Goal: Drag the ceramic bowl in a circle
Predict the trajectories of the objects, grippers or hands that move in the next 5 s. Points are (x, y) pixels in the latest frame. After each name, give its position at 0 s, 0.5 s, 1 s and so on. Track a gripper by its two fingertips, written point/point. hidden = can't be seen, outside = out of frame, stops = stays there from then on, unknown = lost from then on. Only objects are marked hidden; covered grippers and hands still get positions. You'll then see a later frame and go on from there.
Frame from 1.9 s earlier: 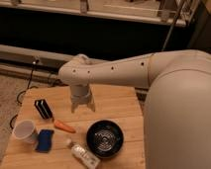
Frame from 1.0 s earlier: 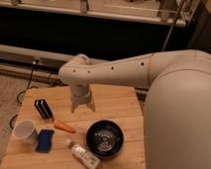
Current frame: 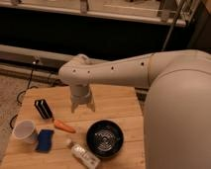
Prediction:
black ceramic bowl: (105, 139) (105, 139) (105, 139) (105, 139) (105, 139) (104, 138) (101, 134) (94, 111) (84, 101) (91, 111) (98, 120)
robot's right gripper: (73, 111)/(94, 109) (73, 111)/(94, 109) (73, 111)/(94, 109) (75, 118)/(95, 117) (80, 128)/(100, 129) (79, 135)/(96, 137) (84, 131)/(87, 131) (79, 113)/(80, 113) (69, 107)/(70, 106) (62, 111)/(63, 110) (69, 130)/(70, 129)

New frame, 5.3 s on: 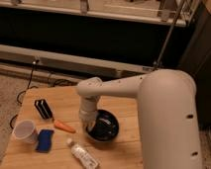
black ceramic bowl: (102, 126) (126, 112) (114, 95) (90, 94) (78, 109) (95, 128) (119, 127) (122, 111) (110, 96) (90, 98) (75, 109)
robot's right gripper: (84, 131)/(85, 131) (108, 109)/(109, 109) (99, 95)/(100, 95) (76, 97)/(77, 97) (63, 113)/(64, 112) (75, 137)/(76, 137) (105, 130)/(107, 129) (106, 106)/(107, 106) (96, 97)/(97, 97) (69, 97)/(71, 96) (56, 114)/(57, 113)

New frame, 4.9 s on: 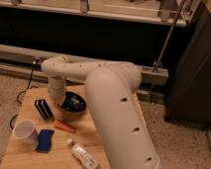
black ceramic bowl: (72, 104) (87, 132) (116, 135) (126, 114) (117, 100) (98, 94) (79, 96) (81, 109) (106, 112) (130, 115) (126, 103)
robot's right gripper: (56, 107)/(57, 107) (70, 138)/(71, 137) (97, 136)/(99, 136) (113, 111)/(114, 111) (102, 99)/(103, 99) (82, 95)/(83, 95) (61, 99)/(62, 99) (63, 127)/(64, 126) (89, 142)/(90, 142) (116, 120)/(117, 119) (111, 103)/(112, 102)

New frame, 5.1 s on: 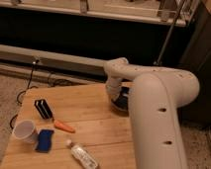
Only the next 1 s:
robot's right gripper: (109, 100)/(110, 100) (90, 94)/(91, 94) (68, 98)/(69, 98)

